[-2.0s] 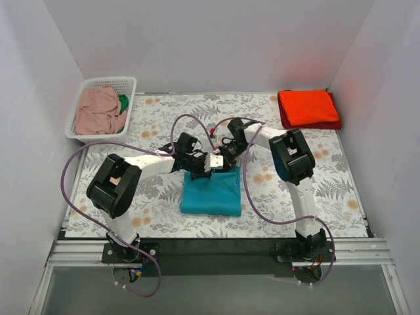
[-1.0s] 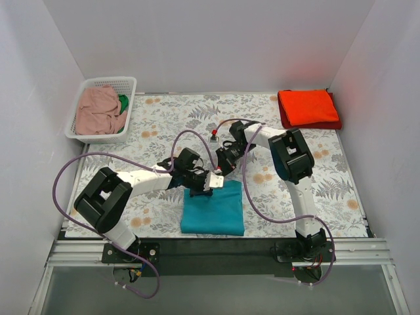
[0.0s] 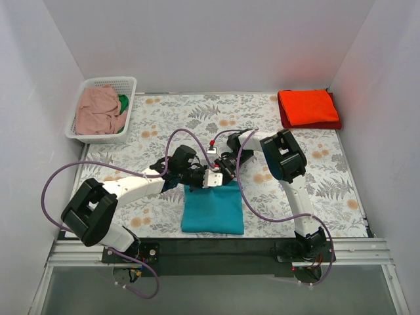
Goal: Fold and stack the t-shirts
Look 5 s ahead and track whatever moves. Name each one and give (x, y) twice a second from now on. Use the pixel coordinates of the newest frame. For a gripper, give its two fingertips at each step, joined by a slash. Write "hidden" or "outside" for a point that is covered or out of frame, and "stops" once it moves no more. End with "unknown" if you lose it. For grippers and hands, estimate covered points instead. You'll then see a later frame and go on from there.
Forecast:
folded teal t-shirt: (213, 207) (211, 199) (210, 195) (211, 193) stops
robot's left gripper: (213, 185)/(213, 186) (213, 171)/(213, 173) (215, 164)/(215, 166) (216, 165)/(216, 166) (217, 171)/(217, 172) (221, 163)/(221, 171) (198, 135)/(205, 147) (196, 159)/(201, 162) (199, 162)/(201, 163) (200, 160)/(201, 161) (200, 159)/(203, 160)
robot's right gripper: (215, 191)/(215, 191) (215, 191)/(215, 191) (215, 191)/(215, 191) (215, 190)/(215, 190) (220, 178)/(221, 177) (231, 159)/(235, 155) (238, 174)/(242, 171) (237, 179)/(241, 176) (240, 183)/(242, 180) (242, 185)/(245, 182) (242, 186)/(245, 183)

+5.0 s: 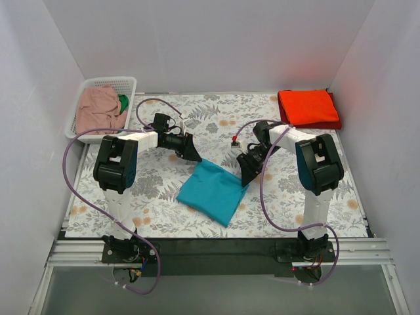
folded teal t-shirt: (213, 192) (213, 192) (214, 191) (221, 185) (226, 175) (226, 171) (226, 171) (224, 171) (222, 170) (216, 163) (215, 161)
robot's left gripper: (200, 159)/(202, 160) (203, 159)/(204, 159) (203, 158)/(203, 158) (202, 161)/(202, 161) (202, 149)/(203, 149) (188, 136)/(193, 137) (218, 184)/(219, 183) (206, 188)/(208, 187) (213, 148)/(215, 148) (201, 145)/(203, 144) (190, 119)/(200, 129)
robot's right gripper: (242, 186)/(245, 183) (244, 187)/(244, 187) (246, 185)/(246, 185) (249, 169)/(249, 169) (251, 160)/(251, 160) (248, 148)/(257, 140) (231, 182)/(231, 182) (241, 193)/(241, 193) (228, 149)/(228, 149) (232, 148)/(232, 148) (247, 117)/(256, 112)

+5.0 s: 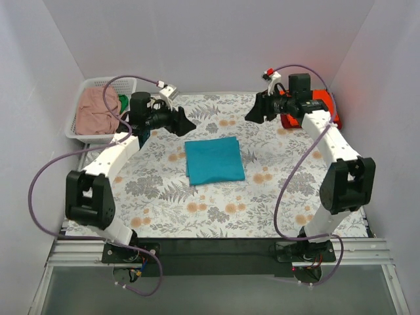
folded teal t-shirt: (215, 161) (215, 161) (215, 161) (214, 160) (212, 158) (213, 160) (214, 162) (215, 163) (228, 150) (260, 120) (276, 108)
robot's left gripper: (187, 120)/(197, 127) (224, 173)/(226, 186) (239, 178)/(238, 188) (240, 177)/(240, 178) (239, 175)/(239, 176) (241, 173)/(241, 174) (241, 173)/(242, 174) (241, 169)/(243, 174) (204, 134)/(219, 150) (186, 150)/(203, 160) (186, 151)/(204, 161)
robot's right gripper: (244, 118)/(252, 114) (252, 156)/(262, 153) (252, 158)/(262, 158) (248, 165)/(257, 167) (241, 158)/(250, 163) (234, 159)/(241, 166) (230, 154)/(234, 159) (228, 155)/(228, 155) (240, 135)/(240, 135) (280, 102)/(280, 102) (284, 92)/(284, 92)

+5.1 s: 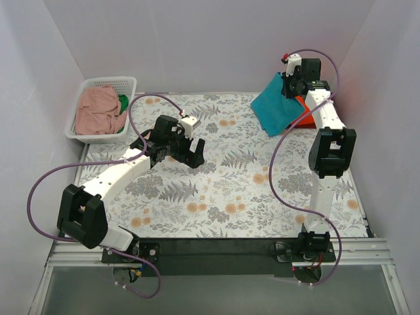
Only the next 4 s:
folded teal t-shirt: (278, 106) (286, 101) (292, 91) (297, 89) (302, 93) (305, 99) (309, 104) (312, 107) (312, 107)
robot's left gripper: (186, 151)/(204, 161) (186, 154)/(204, 163) (186, 154)/(204, 164) (187, 156)/(205, 165) (187, 158)/(205, 167) (188, 157)/(206, 165) (188, 158)/(206, 167) (183, 154)/(201, 159) (165, 139)/(183, 140)
robot's right gripper: (284, 92)/(284, 92) (293, 86)/(293, 86) (296, 75)/(296, 75) (303, 74)/(303, 74) (307, 80)/(307, 80) (315, 84)/(315, 84) (315, 88)/(329, 81) (316, 81)/(337, 74) (291, 105)/(310, 99)

